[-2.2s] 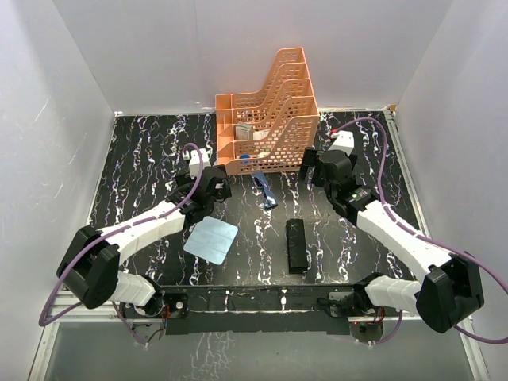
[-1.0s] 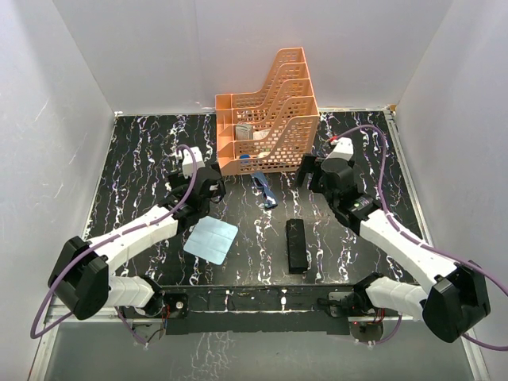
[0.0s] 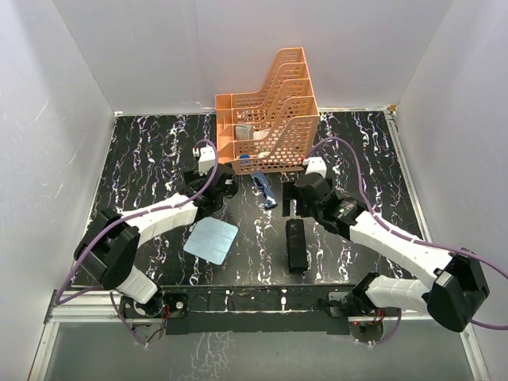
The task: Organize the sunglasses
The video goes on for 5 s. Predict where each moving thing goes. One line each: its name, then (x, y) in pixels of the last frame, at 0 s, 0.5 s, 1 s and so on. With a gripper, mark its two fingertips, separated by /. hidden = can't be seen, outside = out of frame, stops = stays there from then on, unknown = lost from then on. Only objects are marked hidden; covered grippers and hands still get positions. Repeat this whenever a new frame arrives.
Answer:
black glasses case: (297, 246) (297, 246) (297, 246) (297, 246) (291, 242) (282, 237) (275, 233) (276, 233) stops
robot's left gripper: (199, 187)/(226, 182) (201, 189)/(227, 184) (203, 191)/(229, 185) (204, 192)/(229, 187) (204, 193)/(230, 188) (204, 193)/(230, 188) (206, 194)/(232, 189) (206, 198)/(232, 193) stops
robot's right gripper: (284, 204)/(311, 202) (287, 233)/(313, 231) (288, 243)/(310, 241) (289, 243)/(305, 242) (284, 239)/(299, 238) (270, 228)/(286, 226) (270, 218)/(286, 216) (263, 230)/(280, 225) (267, 234)/(281, 229) (270, 232)/(277, 230) (277, 230)/(284, 228)

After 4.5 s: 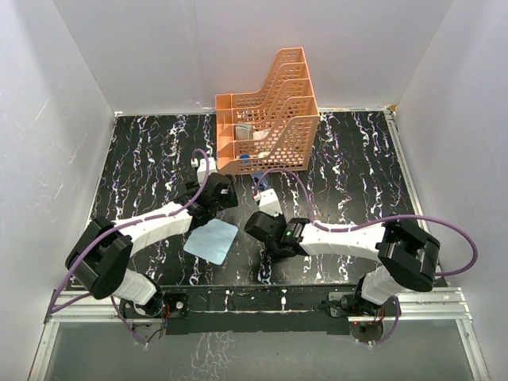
robot's right gripper: (270, 232)/(277, 230) (278, 230)/(285, 228) (290, 232)/(297, 231) (299, 230)/(307, 230) (297, 232)/(306, 232) (298, 230)/(307, 230) (297, 223)/(307, 223) (286, 222)/(288, 222) (277, 231)/(278, 230) (269, 239)/(271, 238) (266, 243)/(268, 242)

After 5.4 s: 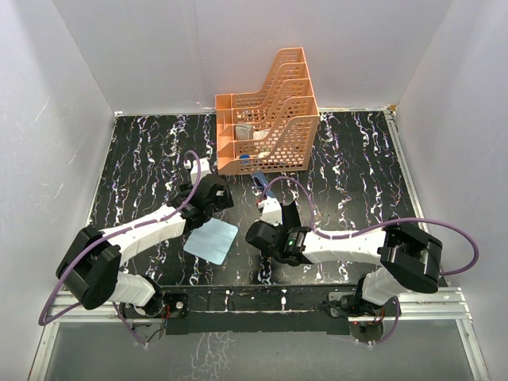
black glasses case: (286, 229) (286, 229) (286, 230) (285, 232) (281, 236) (277, 235) (276, 235) (276, 235) (275, 234) (277, 232) (281, 227)
robot's left gripper: (201, 202)/(226, 196) (201, 202)/(226, 196) (202, 202)/(226, 196) (202, 202)/(227, 196) (202, 202)/(227, 196) (201, 203)/(226, 197) (196, 201)/(221, 193) (193, 201)/(218, 193) stops
robot's right gripper: (265, 243)/(266, 242) (277, 232)/(279, 232) (290, 240)/(292, 240) (285, 247)/(286, 247) (268, 251)/(270, 251) (259, 246)/(260, 246) (260, 240)/(262, 240) (256, 248)/(258, 247) (249, 253)/(251, 252) (247, 252)/(248, 251) (253, 234)/(254, 233)

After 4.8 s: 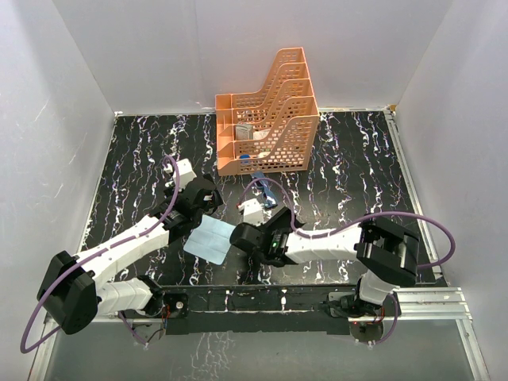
black glasses case: (279, 229) (282, 227) (284, 225) (286, 224) (291, 222) (295, 220) (301, 216) (304, 214) stops
robot's left gripper: (189, 201)/(214, 192) (189, 201)/(214, 192) (189, 201)/(214, 192) (189, 201)/(215, 192) (190, 201)/(215, 193) (190, 201)/(215, 192) (190, 201)/(215, 193) (190, 202)/(215, 193) (189, 204)/(215, 196) (186, 216)/(211, 208) (183, 222)/(208, 213)
robot's right gripper: (250, 241)/(251, 240) (256, 229)/(257, 229) (257, 213)/(259, 213) (257, 210)/(258, 209) (261, 221)/(263, 221) (266, 221)/(268, 220) (275, 215)/(277, 215) (273, 207)/(274, 207) (262, 204)/(264, 203) (257, 222)/(259, 221) (242, 233)/(246, 232)

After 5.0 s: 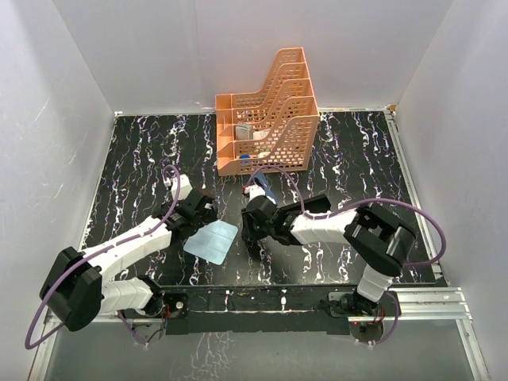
light blue cleaning cloth: (211, 240) (211, 240) (211, 240) (211, 240) (211, 240) (214, 239) (226, 238) (237, 236) stops
robot's left gripper: (183, 222)/(207, 213) (184, 224)/(208, 214) (184, 225)/(208, 215) (184, 225)/(208, 216) (184, 225)/(209, 216) (185, 225)/(209, 215) (185, 225)/(209, 215) (196, 222)/(220, 216) (214, 211)/(228, 209) (227, 210)/(235, 210) (232, 209)/(241, 209)
robot's right gripper: (242, 233)/(245, 232) (234, 230)/(237, 229) (235, 227)/(239, 225) (232, 226)/(236, 225) (231, 228)/(234, 227) (233, 228)/(234, 228) (254, 228)/(255, 227) (261, 231)/(262, 230) stops

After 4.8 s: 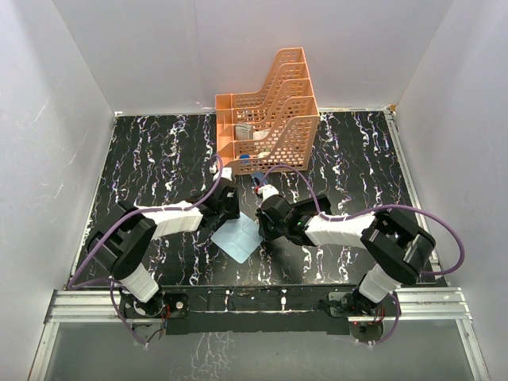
robot's left gripper: (230, 210)/(238, 210) (235, 209)/(240, 209) (238, 211)/(243, 211) (238, 211)/(240, 211) (236, 210)/(237, 210) (234, 211)/(235, 211) (231, 211)/(232, 211) (227, 213)/(228, 213) (224, 217)/(225, 217) (222, 221)/(223, 221) (220, 223)/(221, 223)
robot's right gripper: (259, 232)/(261, 231) (259, 231)/(260, 231) (259, 231)/(260, 230) (259, 231)/(260, 230) (260, 231)/(262, 231) (260, 231)/(261, 230) (252, 236)/(253, 235) (249, 240)/(250, 239) (246, 244)/(247, 243) (244, 248)/(245, 247) (244, 250)/(245, 249)

